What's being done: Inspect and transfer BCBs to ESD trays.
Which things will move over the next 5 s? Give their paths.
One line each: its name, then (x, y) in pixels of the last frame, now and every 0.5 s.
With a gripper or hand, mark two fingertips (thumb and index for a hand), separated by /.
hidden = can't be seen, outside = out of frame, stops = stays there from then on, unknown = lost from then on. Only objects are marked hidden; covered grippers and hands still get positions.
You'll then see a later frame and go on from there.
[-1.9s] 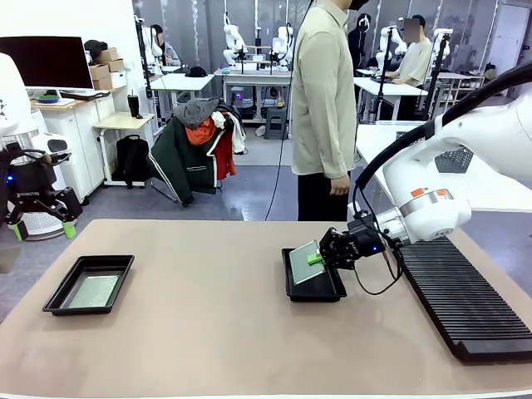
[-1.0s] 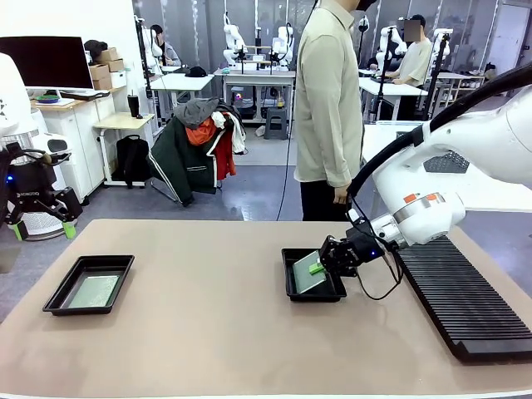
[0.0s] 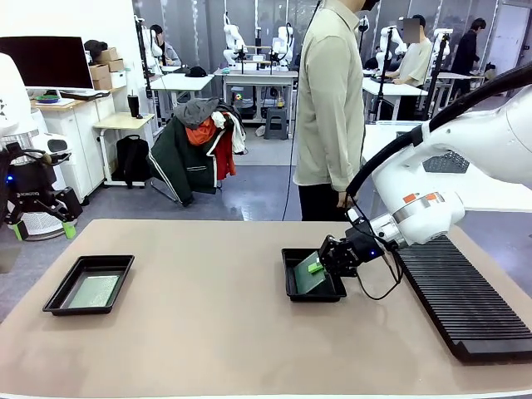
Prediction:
human hand: (354, 203)/(350, 206) (358, 200)/(353, 204) (353, 200)/(349, 204) (352, 197)/(348, 201) (351, 190)/(347, 195) (350, 186)/(346, 190) (349, 184)/(345, 187) stops
robot's left gripper: (69, 238)/(27, 239) (69, 238)/(27, 239) (69, 238)/(27, 239) (69, 238)/(27, 239) (69, 238)/(27, 239) (69, 238)/(27, 239) (69, 238)/(27, 239) (69, 238)/(27, 239) (81, 222)/(40, 223) (135, 199)/(91, 202) (207, 203)/(165, 205)
robot's right gripper: (312, 275)/(308, 270) (314, 276)/(302, 265) (336, 269)/(307, 255) (366, 249)/(329, 243) (366, 243)/(328, 239) (365, 243)/(328, 239) (365, 243)/(328, 239) (365, 243)/(328, 239) (373, 241)/(336, 232) (399, 240)/(364, 225) (417, 249)/(387, 230)

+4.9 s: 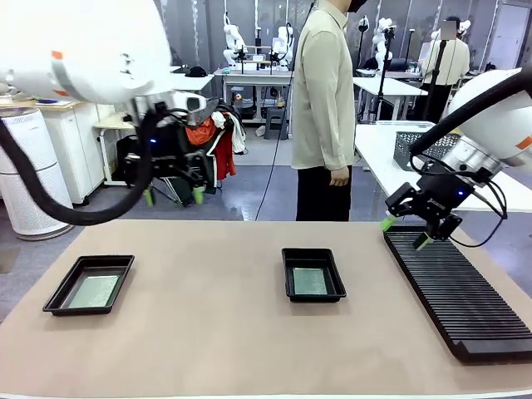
robot's left gripper: (194, 201)/(151, 202) (250, 215)/(209, 217) (281, 233)/(242, 237) (293, 251)/(256, 253) (303, 261)/(268, 260) (307, 267)/(273, 266) (306, 269)/(272, 268) (305, 270)/(274, 269) (301, 271)/(278, 270) (296, 274)/(282, 273) (292, 275)/(286, 275)

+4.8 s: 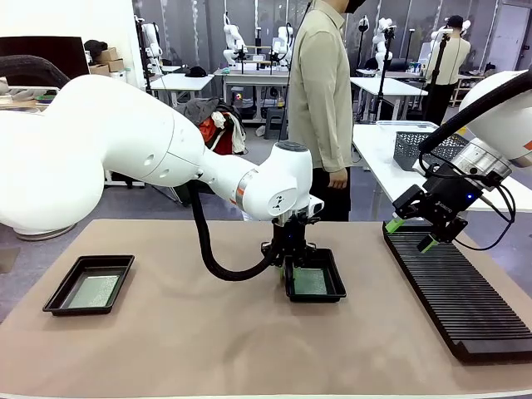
green circuit board: (309, 282) (310, 282) (311, 282) (312, 281) (311, 277) (297, 274) (259, 274) (214, 278) (185, 283) (177, 287) (174, 290)
black plastic tray: (313, 275) (314, 276) (315, 276) (316, 275) (315, 271) (299, 267) (262, 266) (216, 270) (186, 275) (177, 279) (173, 283)
robot's left gripper: (293, 275)/(285, 275) (290, 274)/(288, 274) (290, 274)/(289, 274) (293, 273)/(292, 273) (292, 270)/(291, 271) (279, 267)/(278, 267) (242, 265)/(241, 265) (191, 270)/(189, 270) (163, 276)/(162, 276) (154, 278)/(153, 279) (153, 283)/(152, 284)

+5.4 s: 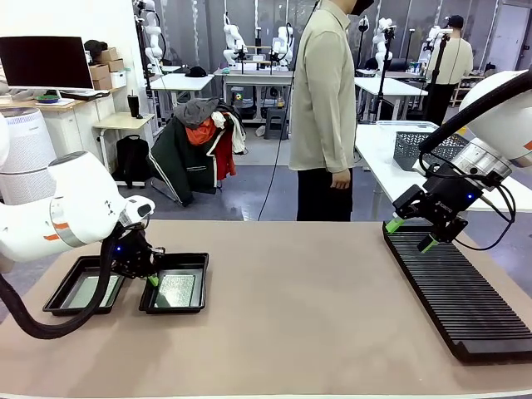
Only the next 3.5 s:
human hand: (349, 184)/(345, 187) (349, 185)/(345, 190) (351, 189)/(347, 193) (352, 195)/(348, 199) (351, 200)/(346, 204) stops
robot's left gripper: (155, 284)/(154, 284) (157, 283)/(153, 284) (160, 281)/(141, 285) (153, 265)/(122, 268) (142, 253)/(101, 254) (138, 251)/(94, 251) stops

